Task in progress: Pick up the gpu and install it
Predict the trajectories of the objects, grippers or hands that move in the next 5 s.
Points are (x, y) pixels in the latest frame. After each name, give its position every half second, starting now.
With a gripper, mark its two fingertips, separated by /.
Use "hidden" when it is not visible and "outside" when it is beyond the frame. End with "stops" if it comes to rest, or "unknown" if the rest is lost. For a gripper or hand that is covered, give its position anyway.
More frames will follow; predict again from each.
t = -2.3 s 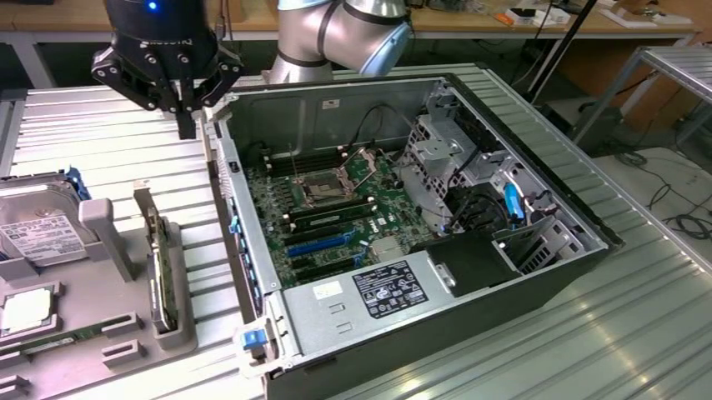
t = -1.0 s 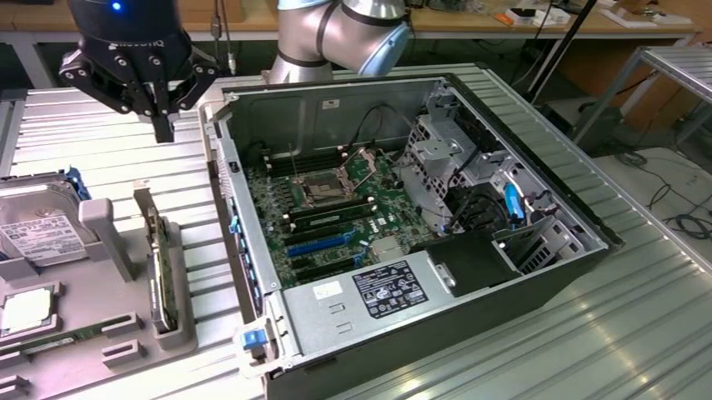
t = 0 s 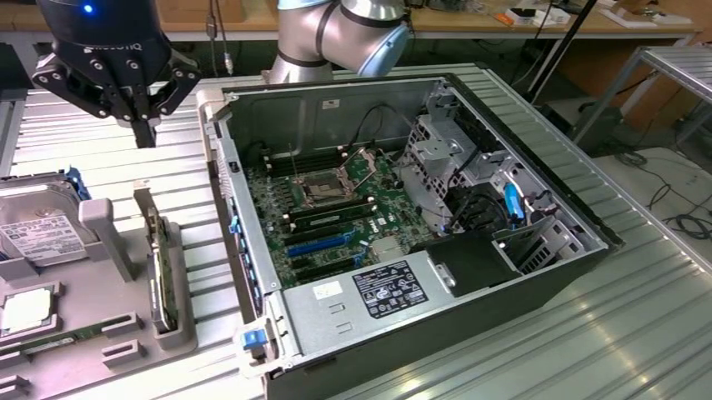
gripper: (152, 141)/(151, 141) (155, 141)/(146, 142) (167, 139)/(132, 142) (173, 138)/(125, 142) (173, 138)/(125, 142) (173, 139)/(125, 143) (173, 139)/(125, 143) (173, 141)/(125, 145) (172, 143)/(124, 147) (170, 146)/(122, 151) (168, 150)/(119, 155)

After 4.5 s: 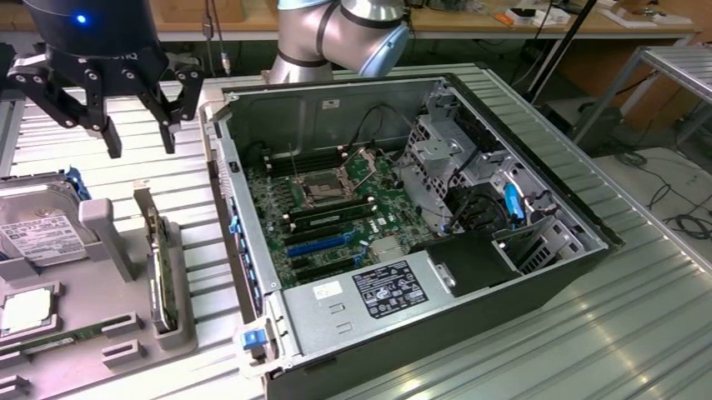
gripper: (170, 146)/(122, 151) (168, 150)/(119, 155) (166, 153)/(117, 158) (163, 159)/(113, 165) (163, 171)/(112, 177) (164, 180)/(111, 187) (163, 189)/(110, 196) (163, 194)/(109, 201) (163, 194)/(109, 201) (164, 197)/(111, 205) (166, 203)/(114, 210)

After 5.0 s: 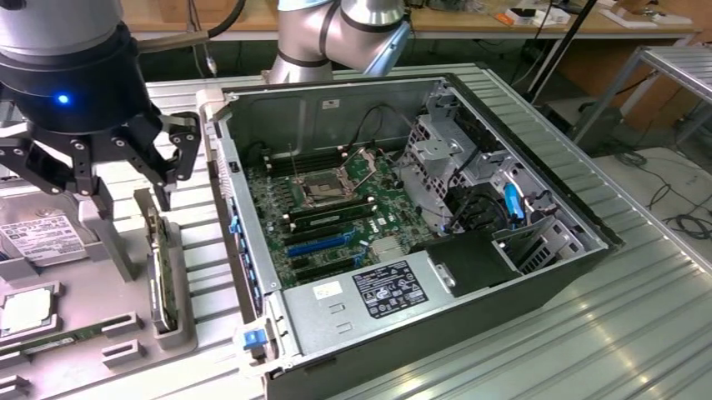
gripper: (166, 203)/(114, 210) (168, 208)/(117, 215) (170, 214)/(120, 221) (171, 219)/(122, 226) (173, 224)/(125, 232) (175, 230)/(128, 238) (176, 237)/(130, 244) (175, 241)/(130, 249) (175, 246)/(131, 254) (175, 251)/(131, 259) (175, 257)/(132, 265)

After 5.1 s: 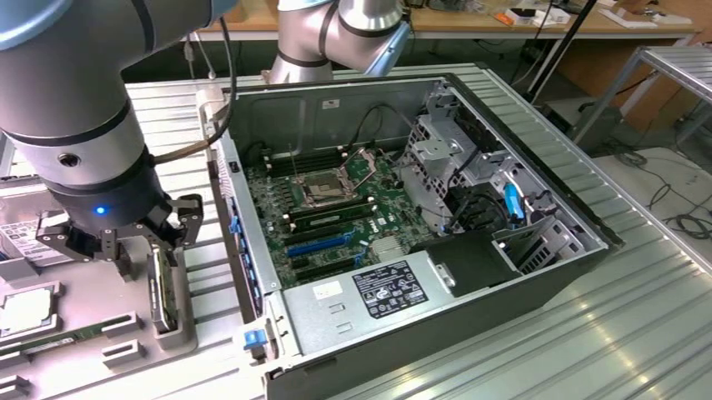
gripper: (175, 258)/(132, 266) (174, 265)/(132, 273) (175, 271)/(133, 279) (177, 271)/(135, 280) (178, 272)/(136, 280) (179, 273)/(137, 281) (179, 273)/(137, 281) (179, 273)/(137, 281) (175, 274)/(141, 280) (172, 275)/(144, 280) (168, 276)/(149, 279)

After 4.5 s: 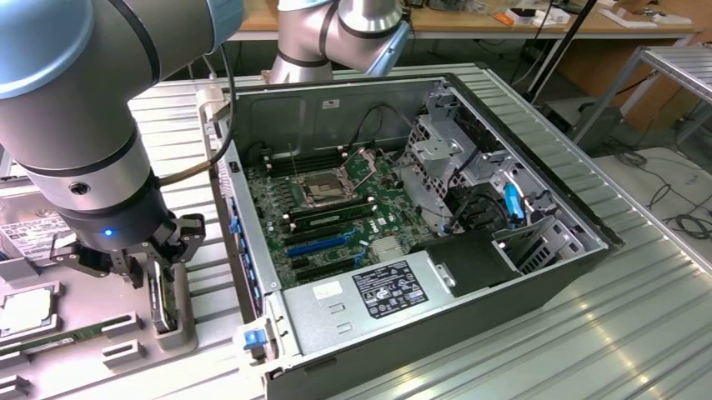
graphics card: (161, 268) (161, 268) (160, 268) (160, 269) (159, 269) (159, 269) (158, 268) (156, 266) (154, 263) (151, 259) (149, 255)
gripper: (172, 275)/(144, 280) (168, 276)/(149, 279) (167, 276)/(150, 279) (167, 276)/(150, 279) (167, 276)/(150, 279) (167, 276)/(150, 279) (166, 275)/(150, 278) (165, 272)/(148, 275) (163, 268)/(146, 271) (160, 262)/(143, 265) (158, 257)/(140, 260)

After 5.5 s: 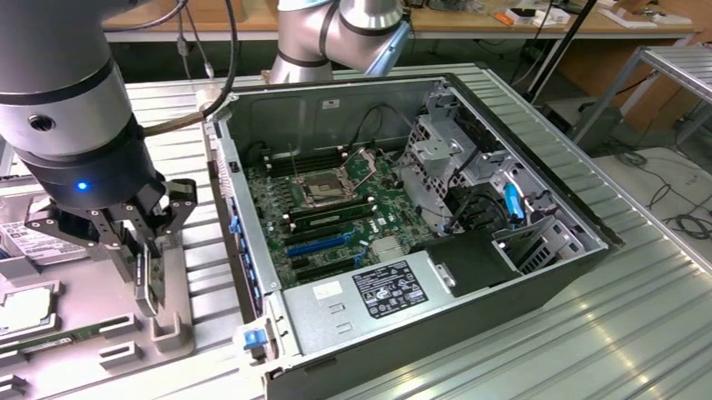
graphics card: (146, 250) (145, 248) (143, 247) (142, 245) (140, 243) (138, 240) (136, 238) (133, 236) (131, 233) (128, 229) (125, 226)
gripper: (155, 251)/(137, 254) (153, 246)/(135, 249) (153, 245)/(134, 248) (153, 245)/(134, 248) (153, 245)/(134, 248) (150, 242)/(132, 245) (147, 237)/(128, 240) (143, 234)/(124, 237) (141, 231)/(121, 233) (139, 228)/(119, 231) (136, 225)/(116, 228)

